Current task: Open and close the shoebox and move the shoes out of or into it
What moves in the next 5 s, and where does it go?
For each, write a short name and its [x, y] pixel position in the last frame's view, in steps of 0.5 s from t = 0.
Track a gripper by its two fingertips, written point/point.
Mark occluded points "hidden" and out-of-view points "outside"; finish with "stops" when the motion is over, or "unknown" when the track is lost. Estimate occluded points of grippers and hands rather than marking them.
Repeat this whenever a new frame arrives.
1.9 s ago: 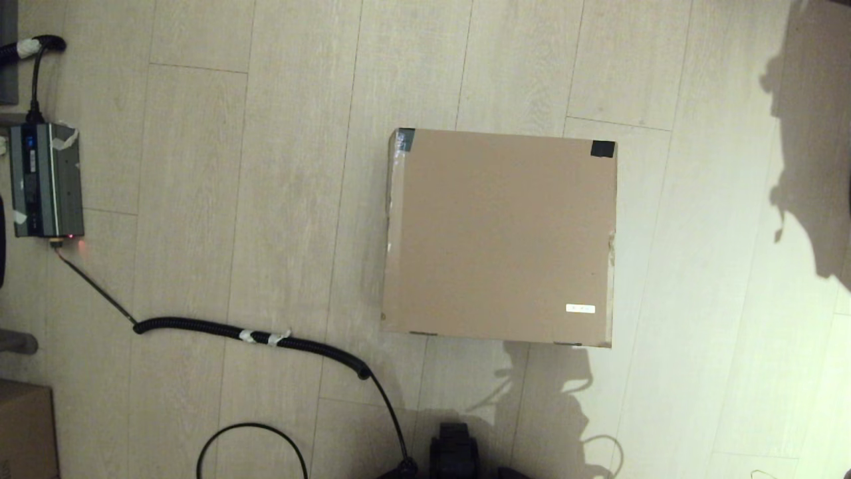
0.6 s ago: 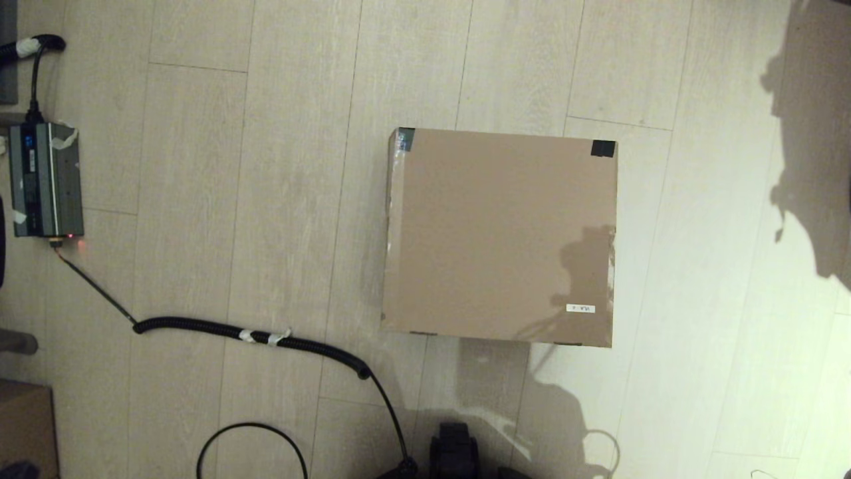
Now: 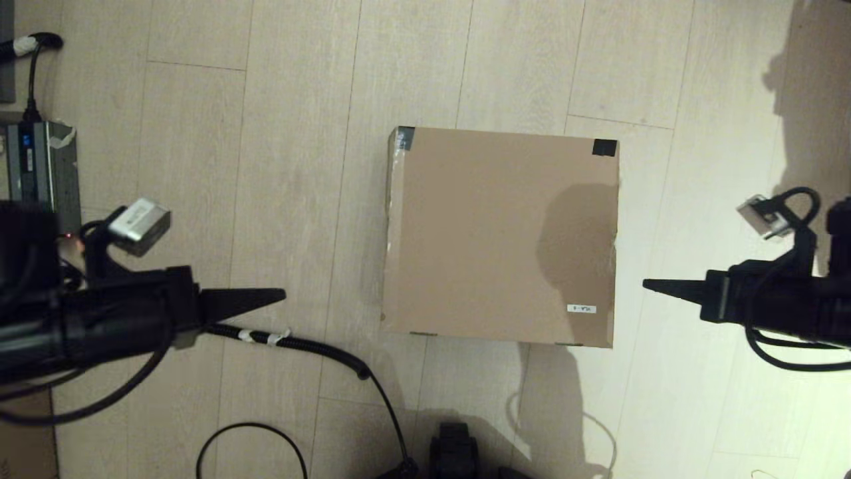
brown cardboard shoebox: [501, 237] [501, 237] [501, 237] [501, 237] [507, 237] [513, 237] [516, 221] [517, 192] [518, 162] [513, 147] [504, 150]
robot's left gripper: [272, 279]/[273, 278] [336, 249]/[336, 249] [355, 245]/[355, 244] [369, 237]/[370, 237] [394, 235]/[395, 235] [395, 226]/[396, 225] [391, 201]/[392, 200] [391, 166]/[392, 165] [392, 104]/[393, 102] [405, 85]/[406, 84] [406, 125]/[407, 124]
robot's right gripper: [647, 282]/[649, 282] [625, 264]/[626, 264] [608, 265]/[609, 265] [602, 274]/[603, 274] [599, 273]/[599, 273] [610, 258]/[611, 258] [637, 249]/[637, 249] [662, 214]/[662, 214] [685, 155]/[685, 157] [706, 103]/[706, 105] [663, 172]/[665, 173]

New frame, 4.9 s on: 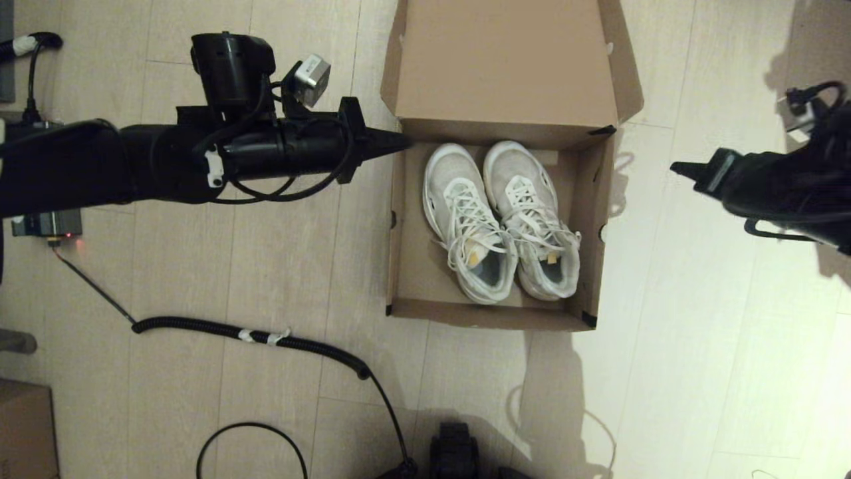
brown cardboard shoebox: [504, 150] [504, 150] [504, 150] [504, 150] [504, 150] [504, 150] [503, 151] [502, 149] [502, 142] [504, 135] [505, 132]
white left-foot sneaker: [468, 224] [468, 224] [468, 224] [468, 224] [467, 224] [466, 224] [463, 224] [467, 223] [530, 187] [642, 123] [703, 116]
white right-foot sneaker: [532, 221] [532, 221] [532, 221] [532, 221] [531, 221] [529, 221] [526, 222] [530, 218] [600, 188] [726, 138] [792, 135]
robot's left gripper: [407, 120]/[408, 118] [394, 195]/[396, 195] [426, 217]/[428, 217] [406, 209]/[408, 209] [318, 217]/[320, 217] [274, 229]/[277, 230] [260, 233]/[262, 233] [250, 236]/[253, 237] [226, 246]/[228, 246] [209, 294]/[211, 295] [196, 299]/[198, 300]
robot's right gripper: [672, 165]/[674, 166] [589, 220]/[591, 220] [578, 255]/[579, 255] [577, 249]/[582, 248] [520, 260]/[557, 251] [492, 264]/[541, 250] [486, 264]/[518, 255] [505, 249]/[516, 246] [523, 233]/[536, 230] [650, 150]/[667, 150] outside

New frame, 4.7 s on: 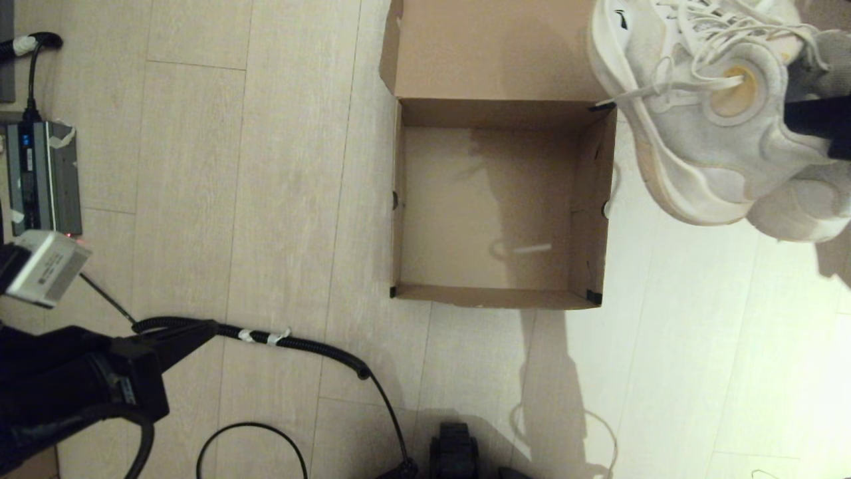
brown cardboard shoebox: [505, 132] [505, 132] [505, 132] [505, 132] [505, 132] [505, 132] [505, 132] [504, 136] [498, 155] [495, 162] [495, 162]
white left-foot sneaker: [694, 93] [710, 136] [726, 178] [675, 202] [660, 212] stops
white right-foot sneaker: [785, 114] [798, 153] [811, 192] [734, 227] [721, 239] stops
robot's left gripper: [198, 300]/[200, 301] [203, 305]/[205, 306] [209, 298]/[211, 298] [218, 291]/[221, 291] [203, 287]/[206, 288] [205, 283]/[207, 283] [203, 277]/[205, 276] [205, 266]/[207, 265] [198, 264]/[200, 264] stops
robot's right gripper: [771, 106]/[790, 108] outside [795, 193]/[814, 194] [728, 226]/[778, 229] [684, 204]/[749, 207] [570, 209]/[574, 209] [500, 243]/[502, 243] [487, 288]/[489, 288] [452, 340]/[454, 338] [458, 396]/[459, 395] [459, 336]/[461, 335]

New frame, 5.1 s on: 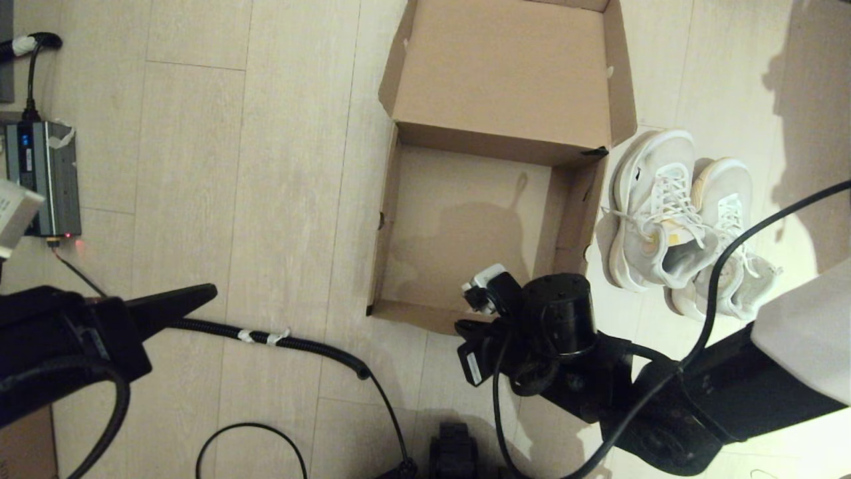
white left-foot sneaker: [660, 212] [660, 212] [660, 212] [660, 212] [660, 212] [660, 212] [660, 212] [660, 212] [662, 215] [681, 223] [750, 181]
white right-foot sneaker: [721, 239] [721, 239] [721, 239] [721, 239] [721, 239] [720, 239] [719, 239] [717, 239] [717, 241] [734, 252] [806, 224]
robot's left gripper: [193, 264]/[195, 263] [201, 266]/[203, 266] [208, 273]/[210, 272] [208, 275]/[210, 275] [214, 267]/[216, 267] [215, 253]/[216, 253] [206, 252]/[208, 252] [211, 262]/[213, 262] [217, 272]/[219, 272] [199, 296]/[202, 296] [164, 305]/[167, 305]
robot's right gripper: [456, 328]/[458, 327] [432, 315]/[433, 314] [441, 342]/[443, 341] [463, 271]/[464, 270] [669, 198]/[699, 196] [751, 229]/[823, 239] [711, 248]/[780, 267] [676, 254]/[735, 273] [677, 257]/[706, 266] [710, 262]/[727, 268] [795, 224]/[812, 233]

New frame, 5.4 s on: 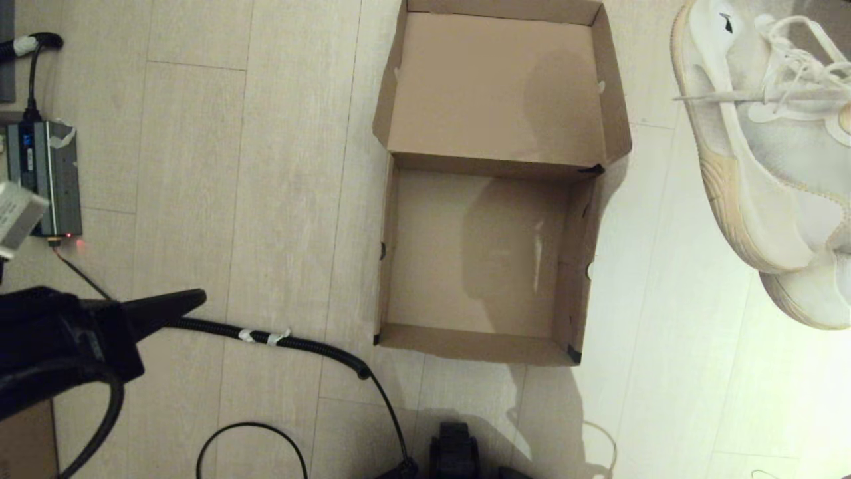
white left-foot sneaker: [771, 128] [652, 152] [535, 239] [478, 252] [448, 259] stops
white right-foot sneaker: [824, 197] [705, 214] [613, 269] [550, 268] [512, 269] stops
robot's left gripper: [184, 270]/[186, 270] [229, 246]/[231, 246] [246, 252]/[248, 252] [257, 239]/[259, 239] [257, 250]/[259, 250] [251, 262]/[254, 263] [251, 265]/[253, 265] [300, 216]/[302, 216] [321, 164]/[323, 164] [351, 147]/[353, 147] [378, 168]/[379, 168]
robot's right gripper: [820, 175]/[830, 188] [671, 187]/[682, 197] [582, 281]/[599, 281] [520, 294]/[536, 293] [489, 293]/[503, 291] [476, 302]/[508, 298] [482, 289]/[535, 285] [586, 262]/[629, 258] [635, 218]/[638, 218] [627, 194]/[629, 194] [609, 197]/[611, 198]

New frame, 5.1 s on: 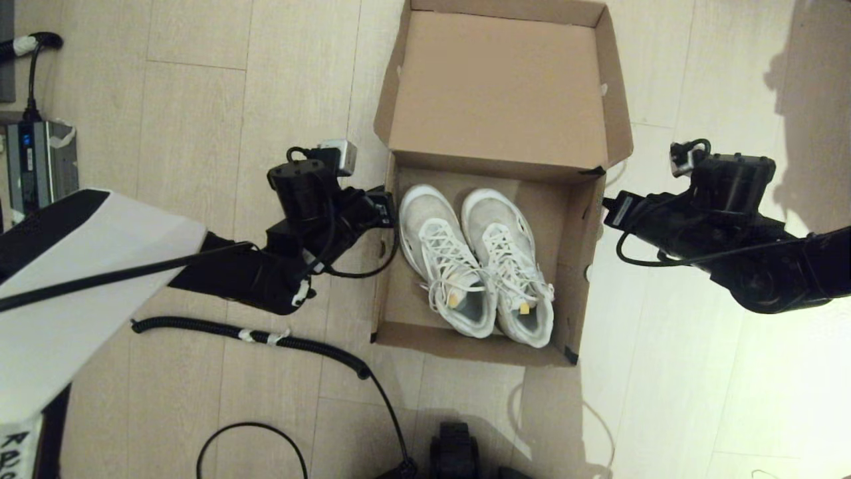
brown cardboard shoebox: [493, 177] [487, 186] [489, 206] [490, 209] [491, 209] [491, 209] [502, 213] [509, 216] stops
white left-foot sneaker: [447, 262] [439, 272] [440, 291] [440, 294] [440, 294] [440, 294] [450, 297] stops
white right-foot sneaker: [507, 267] [499, 280] [501, 299] [501, 302] [501, 302] [501, 302] [510, 306] stops
robot's left gripper: [381, 172]/[382, 172] [381, 200]/[383, 200] [373, 245]/[375, 245] [351, 269]/[353, 269] [342, 243]/[344, 243] [363, 224]/[365, 224] [383, 247]/[385, 248] [389, 264]/[390, 264] [338, 224]/[340, 224] [316, 183]/[318, 183] [336, 178]/[338, 177]
robot's right gripper: [605, 201]/[607, 202] [578, 237]/[580, 238] [586, 281]/[587, 281] [630, 276]/[632, 277] [686, 237]/[688, 237] [701, 258]/[703, 259] [699, 282]/[701, 283] [711, 260]/[713, 261] [675, 209]/[675, 210] [640, 185]/[640, 187] [625, 155]/[624, 157]

